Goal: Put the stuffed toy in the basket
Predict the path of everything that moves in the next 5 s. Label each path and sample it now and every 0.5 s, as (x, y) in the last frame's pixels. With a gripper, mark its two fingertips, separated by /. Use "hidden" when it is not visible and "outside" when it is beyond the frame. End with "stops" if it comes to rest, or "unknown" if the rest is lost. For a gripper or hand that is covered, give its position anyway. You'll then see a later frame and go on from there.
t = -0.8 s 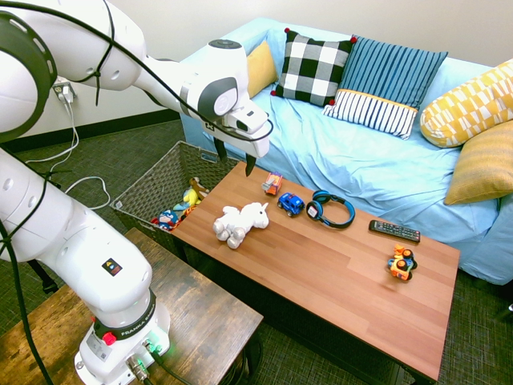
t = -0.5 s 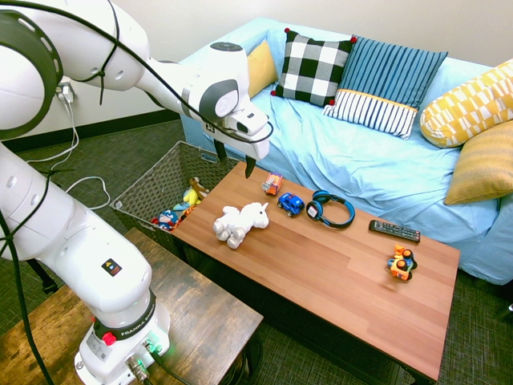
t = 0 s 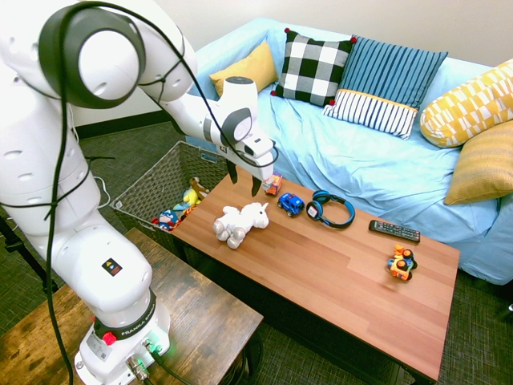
white stuffed unicorn: (240, 223) (240, 223) (240, 223) (241, 223) (241, 223) (241, 211) (226, 176) (204, 157) (182, 160) (174, 166) (176, 171)
gripper: (254, 194)/(236, 182) (259, 211)/(243, 200) (260, 221)/(245, 209) (258, 228)/(243, 216) (255, 226)/(245, 218) (253, 213)/(249, 210) (236, 171)/(232, 169) (215, 153)/(211, 152) (192, 156)/(189, 155) (184, 165)/(181, 164) (180, 171)/(177, 170)

